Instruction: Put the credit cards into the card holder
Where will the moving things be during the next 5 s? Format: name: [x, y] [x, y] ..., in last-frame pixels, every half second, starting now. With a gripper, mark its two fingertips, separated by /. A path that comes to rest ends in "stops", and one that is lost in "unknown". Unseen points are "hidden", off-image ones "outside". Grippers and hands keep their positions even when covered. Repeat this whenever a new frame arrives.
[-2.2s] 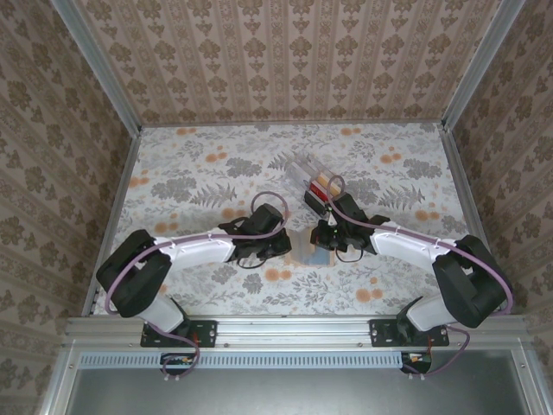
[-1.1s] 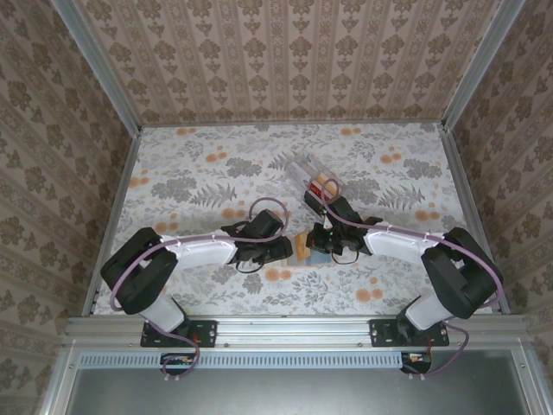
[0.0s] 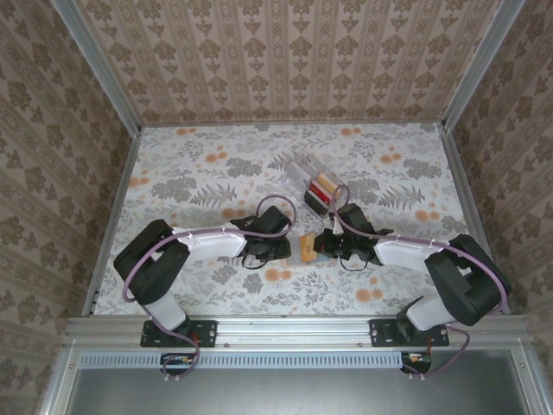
gold credit card: [308, 247] [306, 246] [304, 246] [303, 247] [303, 247] [301, 248] [299, 250] [300, 251] [299, 251] [295, 251] [294, 252]
robot's right gripper: [313, 247]/[314, 248] [309, 244]/[310, 245] [308, 246]/[308, 246] [307, 248]/[307, 248] [307, 246]/[308, 246] [307, 247]/[308, 248] [302, 251]/[306, 252] [305, 248]/[309, 250] [307, 250]/[310, 251] [302, 251]/[304, 252] [299, 251]/[302, 252]

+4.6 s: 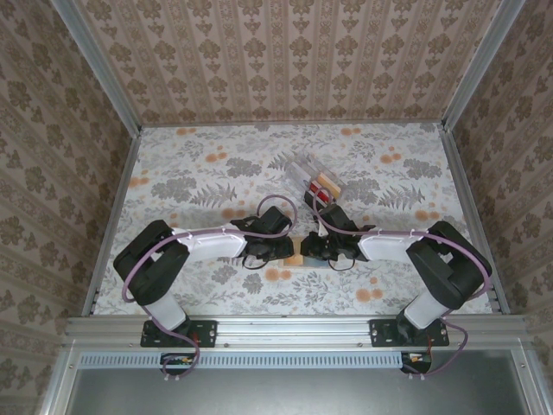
gold credit card: [295, 252] [294, 252] [294, 252] [294, 252] [294, 252] [294, 252] [294, 252] [295, 252] [293, 251] [286, 251] [283, 251]
beige card holder with sleeves: [308, 252] [308, 252] [308, 252] [308, 252] [308, 252] [308, 252] [308, 252] [309, 252] [306, 252] [299, 252] [296, 252]
robot's left gripper: [278, 253]/[288, 251] [279, 253]/[287, 251] [278, 253]/[287, 252] [278, 253]/[287, 252] [278, 253]/[287, 252] [278, 253]/[287, 252] [278, 253]/[287, 252] [278, 253]/[287, 252] [278, 253]/[287, 252] [263, 251]/[276, 249] [247, 237]/[269, 231]
robot's right gripper: [301, 251]/[303, 252] [300, 251]/[303, 252] [313, 252]/[317, 252] [315, 247]/[320, 248] [301, 252]/[304, 252] [299, 253]/[303, 254] [314, 246]/[319, 246] [323, 250]/[330, 251] [340, 253]/[345, 254] [326, 252]/[332, 253] [315, 198]/[327, 196]

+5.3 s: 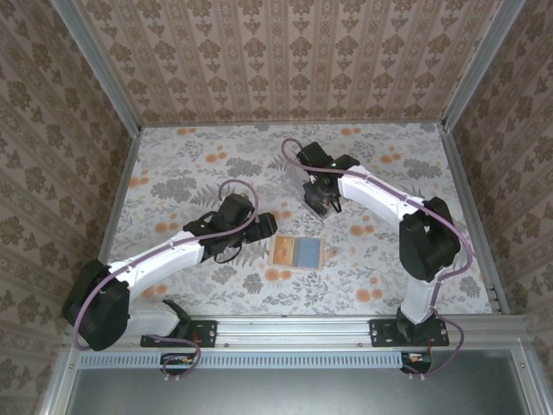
clear plastic card rack: [314, 186] [314, 187] [311, 188] [304, 190] stops
robot's right gripper: [317, 196]/[327, 192] [320, 196]/[329, 190] [319, 197]/[325, 194] [306, 202]/[311, 200] [302, 206]/[311, 203] [305, 202]/[313, 198] [304, 203]/[312, 197] [307, 199]/[314, 194] [308, 200]/[313, 195] [310, 198]/[314, 195] [313, 195]/[314, 195]

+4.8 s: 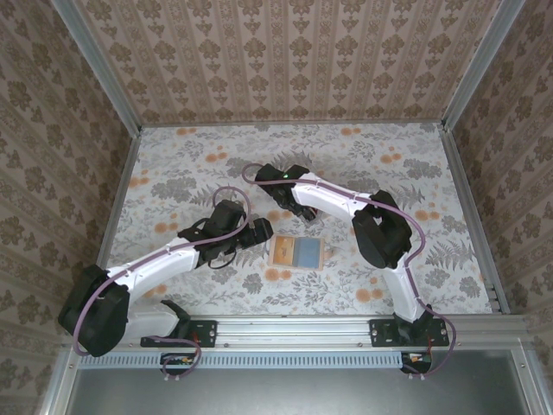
red credit card: hidden hidden hidden hidden hidden hidden [313, 197] [311, 195] [301, 205] [295, 203] [295, 204]
robot's left gripper: [242, 240]/[267, 230] [242, 240]/[267, 230] [242, 240]/[267, 230] [242, 241]/[267, 232] [242, 241]/[267, 232] [242, 242]/[268, 232] [245, 239]/[270, 229] [253, 227]/[273, 215] [274, 216]/[286, 204] [287, 207]/[291, 202] [288, 202]/[288, 202]
robot's right gripper: [312, 197]/[314, 195] [309, 197]/[309, 196] [308, 201]/[309, 200] [308, 203]/[310, 201] [309, 202]/[310, 201] [310, 198]/[310, 198] [313, 196]/[313, 196] [319, 194]/[319, 194] [307, 205]/[308, 206] [302, 204]/[302, 204] [303, 207]/[304, 207]

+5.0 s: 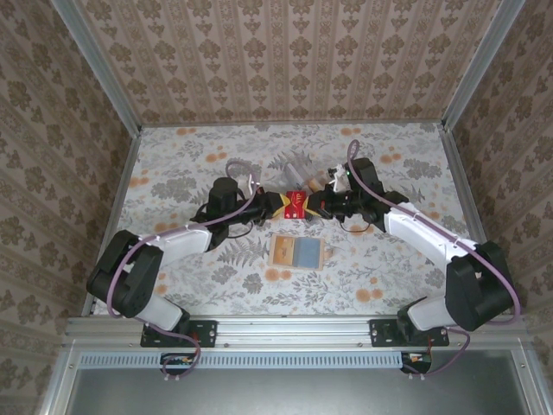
red credit card: [295, 204] [289, 225] [288, 249] [290, 248] [294, 250] [298, 251] [301, 253] stops
robot's left gripper: [288, 202]/[288, 202] [282, 220]/[282, 220] [282, 243]/[282, 243] [285, 242]/[286, 242] [289, 247]/[289, 246] [292, 247]/[293, 247] [294, 252]/[298, 251] stops
robot's right gripper: [303, 207]/[304, 207] [305, 223]/[310, 226] [314, 248]/[317, 249] [320, 252]/[323, 252] stops

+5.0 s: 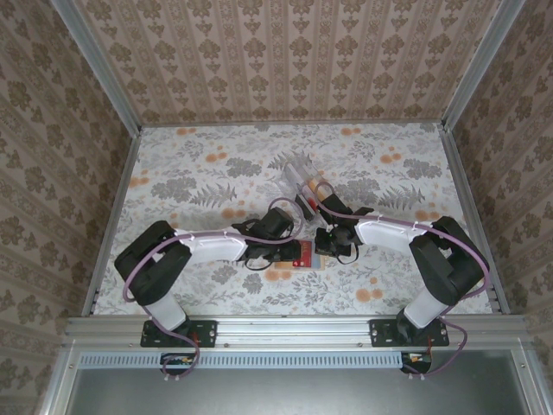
robot's left gripper: [292, 254]/[298, 254] [299, 255]/[305, 255] [296, 249]/[304, 249] [296, 254]/[302, 254] [297, 254]/[304, 255] [289, 244]/[299, 245] [274, 242]/[287, 241] [254, 244]/[274, 238] [244, 246]/[266, 237] stops
robot's right gripper: [320, 251]/[322, 252] [320, 251]/[322, 252] [320, 252]/[322, 252] [320, 252]/[322, 252] [319, 251]/[323, 252] [315, 237]/[324, 239] [312, 225]/[323, 226] [298, 209]/[309, 205] [298, 210]/[307, 203] [302, 210]/[309, 202] [304, 203]/[306, 201]

